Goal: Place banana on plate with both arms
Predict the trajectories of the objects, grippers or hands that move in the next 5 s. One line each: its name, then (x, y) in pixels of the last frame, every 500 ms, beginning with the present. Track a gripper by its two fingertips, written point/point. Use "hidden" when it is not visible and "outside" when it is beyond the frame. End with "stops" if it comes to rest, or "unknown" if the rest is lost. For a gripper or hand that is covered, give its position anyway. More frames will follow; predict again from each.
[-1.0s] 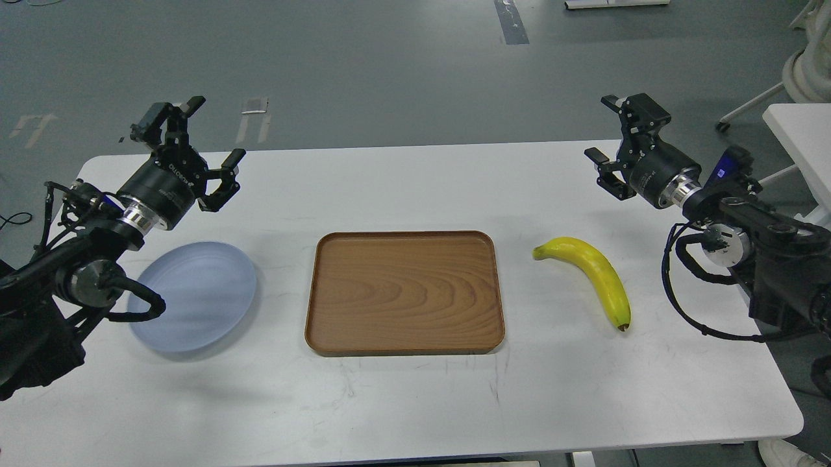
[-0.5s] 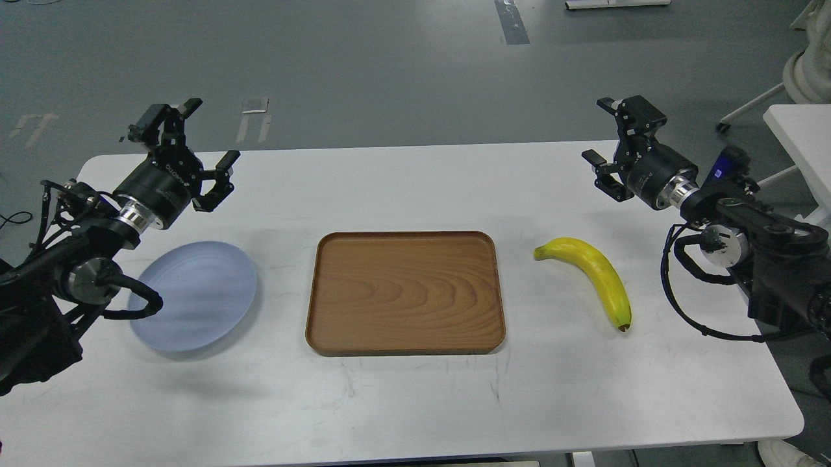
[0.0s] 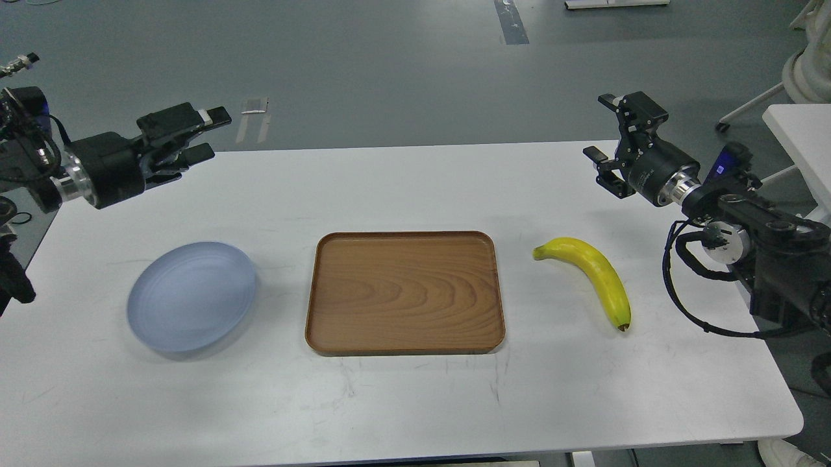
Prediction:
light blue plate: (192, 296) (192, 296) (192, 296) (192, 296) (192, 293) (193, 284) (263, 214) (383, 248) (419, 272) (418, 279) (417, 282)
robot's left gripper: (223, 105)/(214, 141) (173, 253)/(131, 251) (153, 283)/(109, 282) (158, 291)/(120, 292) (149, 293)/(149, 293) (145, 282)/(145, 282) (222, 183)/(222, 183) (358, 220)/(358, 220) (382, 241)/(382, 241) (378, 249)/(377, 249) (391, 249)/(353, 242)
robot's right gripper: (607, 95)/(590, 144) (597, 103)/(584, 152) (596, 99)/(583, 148) (599, 100)/(585, 149) (599, 103)/(586, 152) (600, 102)/(586, 150) (614, 97)/(600, 146) (634, 86)/(619, 136) (638, 84)/(622, 134) stops

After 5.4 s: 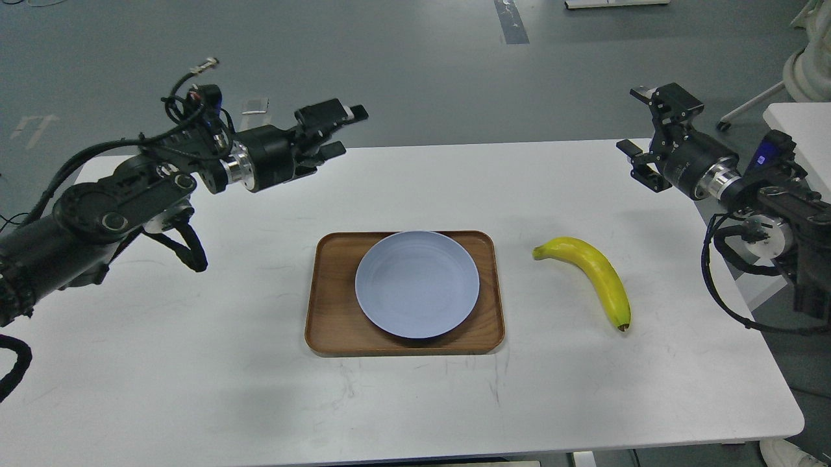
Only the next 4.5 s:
yellow banana: (592, 272) (592, 272) (592, 272) (592, 272) (594, 274) (591, 231) (493, 230) (432, 252) (423, 274) (421, 282)
robot's left gripper: (359, 104)/(343, 140) (189, 110)/(217, 158) (196, 112)/(225, 160) (197, 108)/(227, 157) (194, 109)/(224, 157) (193, 107)/(224, 156) (188, 102)/(219, 151) (185, 102)/(216, 152) (182, 102)/(213, 152) (200, 105)/(232, 154)
robot's right gripper: (640, 88)/(624, 138) (618, 129)/(635, 166) (597, 236)/(637, 233) (583, 283)/(621, 271) (601, 291)/(606, 289) (606, 249)/(609, 248) (501, 243)/(506, 240) (433, 274)/(454, 264) (426, 252)/(463, 241) (526, 107)/(534, 151)

